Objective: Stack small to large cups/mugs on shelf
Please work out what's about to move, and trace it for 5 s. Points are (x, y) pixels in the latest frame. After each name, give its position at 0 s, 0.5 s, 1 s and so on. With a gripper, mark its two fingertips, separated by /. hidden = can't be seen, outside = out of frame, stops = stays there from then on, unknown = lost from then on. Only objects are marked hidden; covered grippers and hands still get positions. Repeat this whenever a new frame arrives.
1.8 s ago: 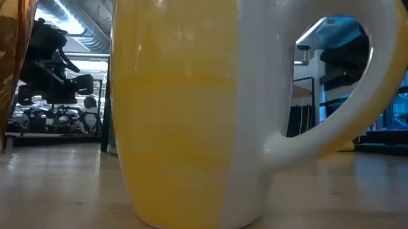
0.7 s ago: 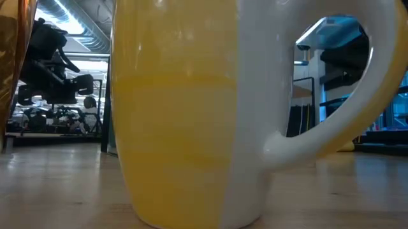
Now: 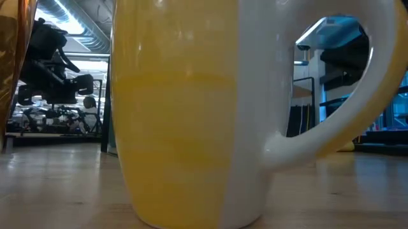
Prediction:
robot's left gripper: (75, 101)/(75, 101) (75, 101)/(75, 101) (75, 101)/(75, 101) (75, 101)/(75, 101) (75, 101)/(75, 101) (75, 101)/(75, 101) (75, 101)/(75, 101) (94, 100)/(94, 100) (87, 0)/(87, 0) (86, 1)/(86, 1) outside
robot's right gripper: (309, 53)/(308, 55) (314, 42)/(313, 46) outside outside outside (312, 52)/(311, 54) stops

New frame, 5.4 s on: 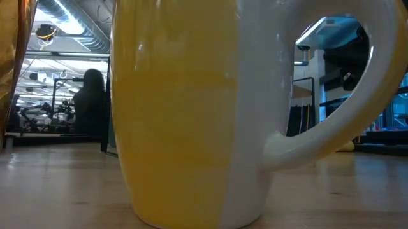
shiny copper cup: (8, 60) (8, 60) (8, 60) (8, 60) (8, 60) (8, 60) (8, 60) (6, 58) (4, 56) (33, 25) hidden

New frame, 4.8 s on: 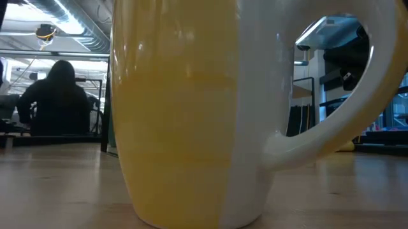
black-framed wooden shelf: (208, 105) (208, 105) (206, 104) (203, 103) (202, 102) stops
robot's left gripper: outside (145, 2)/(145, 2) outside (125, 0)/(125, 0) outside outside (141, 1)/(141, 1) (138, 3)/(138, 2) (138, 3)/(138, 3) (137, 2)/(137, 2) outside

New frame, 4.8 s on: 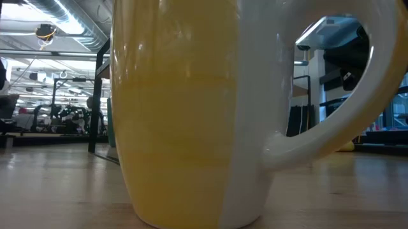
robot's left gripper: outside (127, 7)/(127, 7) (126, 8)/(126, 7) (127, 0)/outside outside outside outside (138, 8)/(140, 6) (125, 67)/(128, 66) (121, 87)/(124, 86) (116, 100)/(121, 98)

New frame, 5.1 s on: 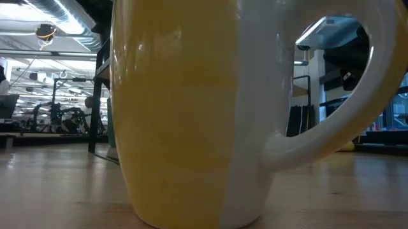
robot's left gripper: (117, 99)/(122, 97) (114, 100)/(119, 98) (109, 108)/(113, 107) (112, 108)/(112, 108) (122, 84)/(122, 84) (151, 20)/(151, 20) (179, 17)/(179, 17) (187, 11)/(187, 11) (183, 18)/(183, 18) (185, 26)/(185, 26) (185, 31)/(185, 31)

